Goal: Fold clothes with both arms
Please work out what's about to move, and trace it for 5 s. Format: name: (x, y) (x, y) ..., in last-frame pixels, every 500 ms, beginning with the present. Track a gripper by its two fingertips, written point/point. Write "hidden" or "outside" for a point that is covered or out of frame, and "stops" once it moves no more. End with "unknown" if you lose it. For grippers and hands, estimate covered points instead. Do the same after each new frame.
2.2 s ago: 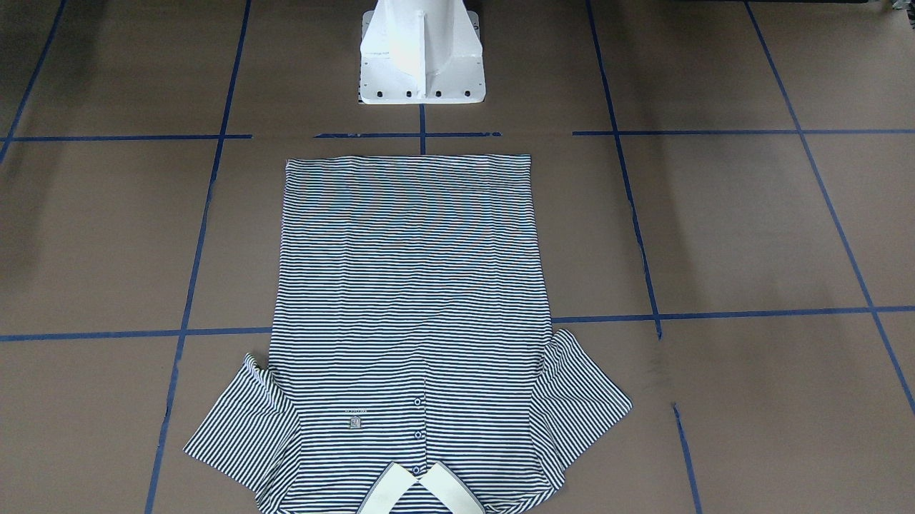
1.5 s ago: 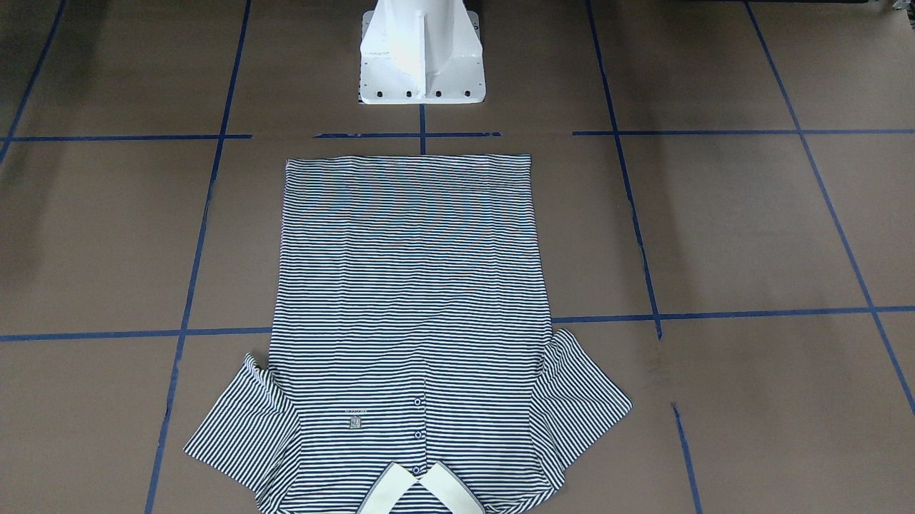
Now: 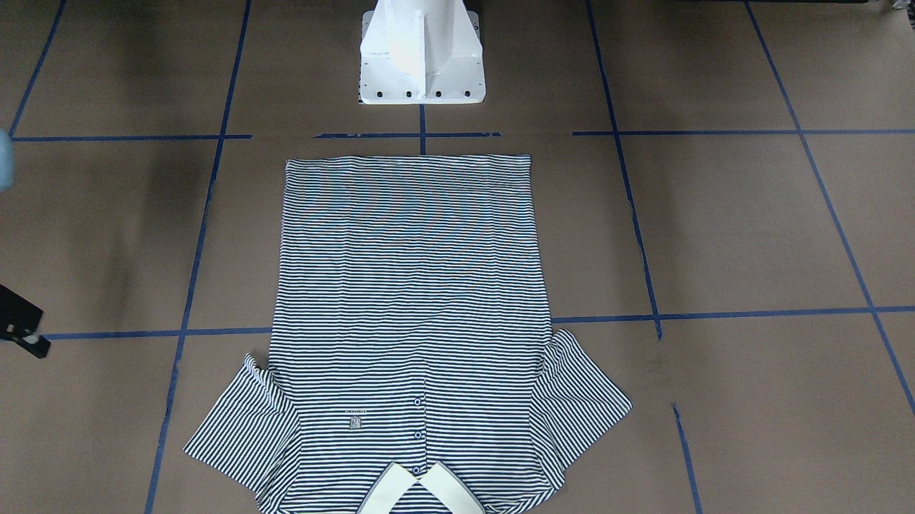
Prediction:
robot's right gripper: (36, 350)/outside (149, 422)/(90, 431) (194, 435)/(155, 439) (202, 443)/(167, 446) (202, 447)/(171, 449) (201, 450)/(172, 452) (206, 450)/(183, 451) (197, 451)/(196, 451) (217, 445)/(216, 445) (303, 433)/(302, 433) (338, 428)/(337, 428)

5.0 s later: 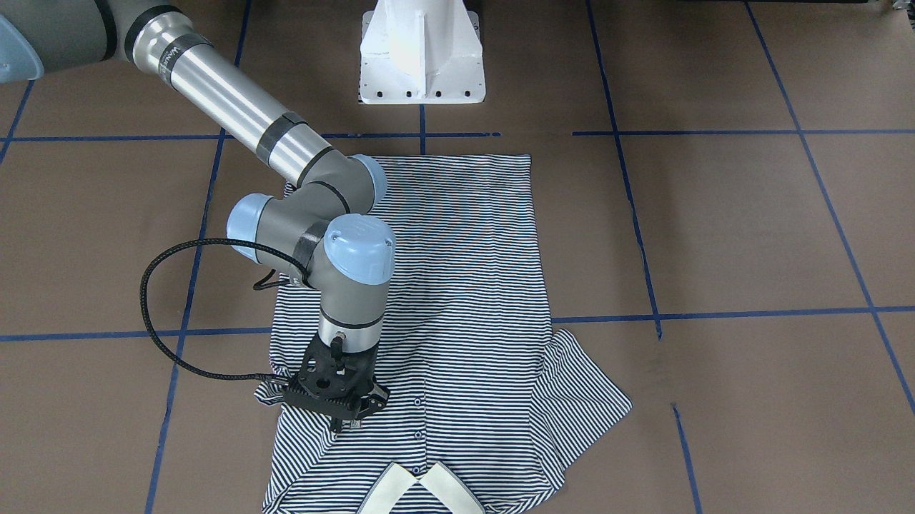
robot's left gripper: outside outside outside outside outside/(901, 256) (836, 350)/(776, 333) (698, 394)/(653, 391) (647, 403)/(609, 402) (639, 412)/(609, 411) (636, 414)/(613, 413) (619, 414)/(618, 414)
robot's right gripper: (338, 428)/(338, 428) (350, 426)/(349, 426) (355, 423)/(355, 423) (376, 428)/(338, 422) (336, 454)/(267, 456) (172, 458)/(97, 477) (85, 443)/(11, 467) stops

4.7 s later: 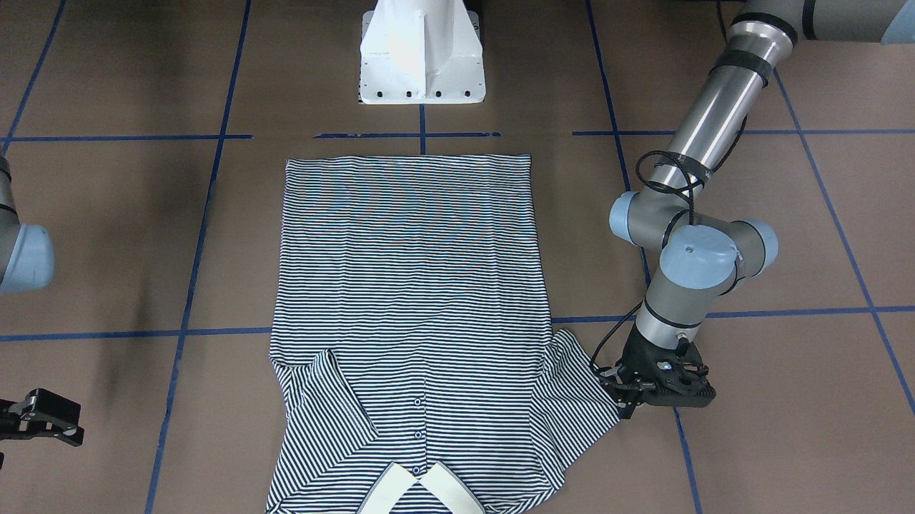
robot's left gripper: (625, 415)/(618, 414) (605, 412)/(604, 412) (515, 394)/(514, 394) (478, 388)/(477, 388) (479, 383)/(463, 384) (516, 338)/(460, 331) (543, 241)/(491, 227) (543, 163)/(498, 152) (534, 159)/(506, 158) (532, 163)/(511, 163) (532, 164)/(514, 164)
robot's right gripper: (79, 440)/(6, 463) (78, 440)/(5, 463) (79, 439)/(6, 462) (83, 438)/(10, 461) (108, 429)/(38, 451) (201, 346)/(141, 367) (276, 212)/(227, 223) (306, 150)/(260, 154) (316, 143)/(271, 146) stops

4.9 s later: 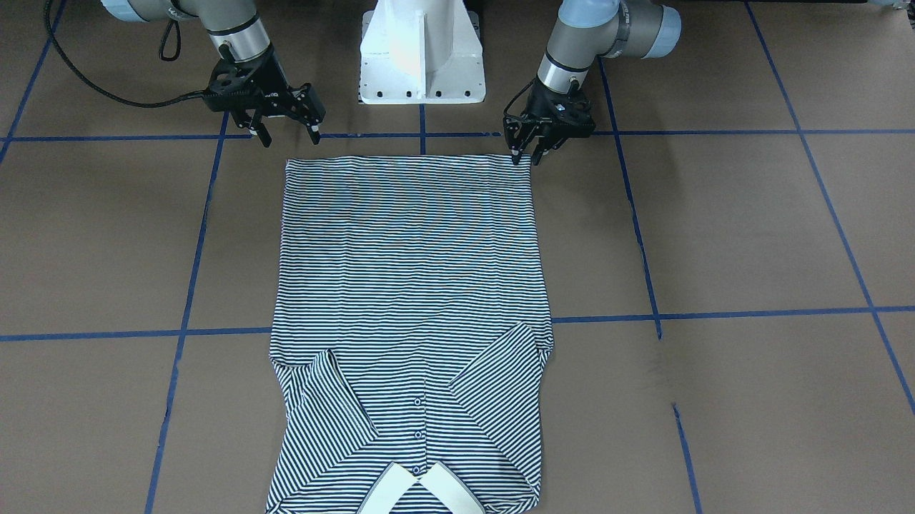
robot's left gripper: (532, 164)/(513, 164) (532, 165)/(514, 165) (532, 166)/(516, 166) (524, 166)/(523, 166) (523, 165)/(522, 165) (523, 165)/(522, 165) (522, 165)/(522, 165) (519, 165)/(518, 165) (512, 163)/(511, 163) stops
robot's right gripper: (317, 143)/(272, 146) (317, 143)/(272, 146) (317, 143)/(272, 146) (317, 144)/(272, 147) (330, 145)/(284, 149) (326, 154)/(279, 159) (333, 153)/(284, 163) (317, 169)/(267, 172) (314, 181)/(273, 177) (306, 180)/(276, 176) (307, 174)/(284, 171)

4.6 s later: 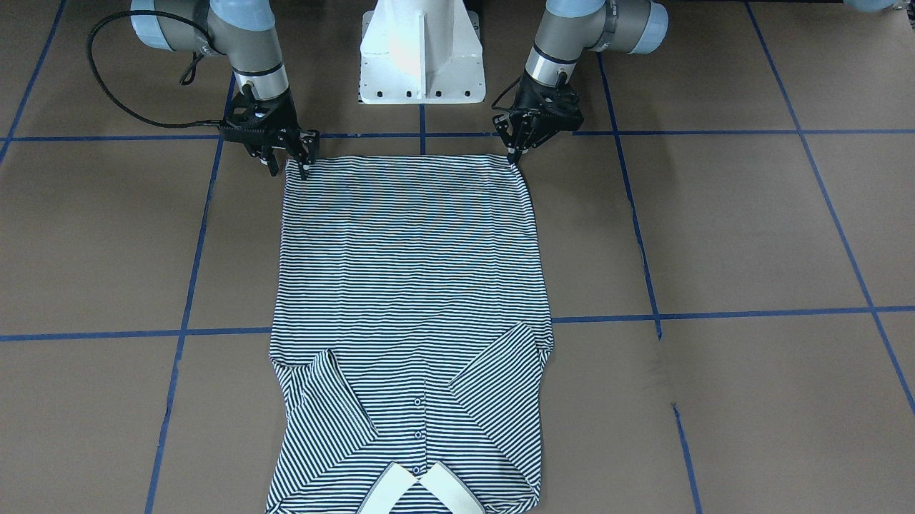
striped polo shirt: (409, 346) (409, 346) (409, 346) (409, 344) (412, 314) (416, 285) (419, 260) (422, 294) (423, 308) stops
robot's left gripper: (511, 163)/(510, 163) (511, 163)/(511, 163) (511, 163)/(511, 163) (511, 157)/(510, 157) (523, 71)/(522, 71) (538, 32)/(537, 32) (555, 123)/(554, 123) (574, 229)/(573, 229) (573, 315)/(572, 315) (576, 340)/(575, 340) (580, 340)/(571, 340)
robot's right gripper: (306, 179)/(277, 175) (307, 173)/(285, 171) (297, 171)/(297, 170) (295, 154)/(295, 154) (282, 89)/(281, 89) (267, 52)/(266, 52) (261, 115)/(261, 115) (267, 225)/(266, 225) (283, 349)/(282, 349) (271, 383)/(271, 382) (285, 382)/(263, 376)

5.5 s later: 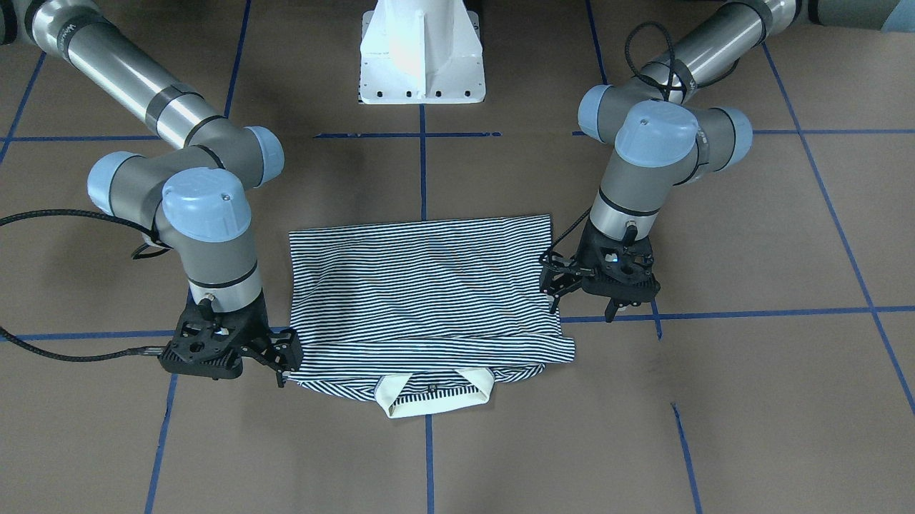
striped polo shirt: (425, 308) (425, 308) (425, 308) (425, 308) (425, 308) (425, 308) (426, 309) (437, 314) (448, 320) (472, 342) (497, 363)
robot's left gripper: (601, 320)/(556, 313) (583, 249)/(537, 242) (556, 223)/(536, 222) (548, 218)/(530, 217) (544, 217)/(529, 216) (544, 218)/(529, 217) (543, 221)/(534, 220) (544, 225)/(543, 225) (590, 274)/(590, 274) (619, 353)/(618, 353) (644, 420)/(643, 420)
robot's right gripper: (283, 383)/(223, 376) (235, 375)/(176, 378) (229, 373)/(171, 377) (228, 373)/(170, 377) (228, 373)/(170, 377) (228, 373)/(169, 377) (227, 373)/(169, 377) (225, 375)/(167, 378) stops

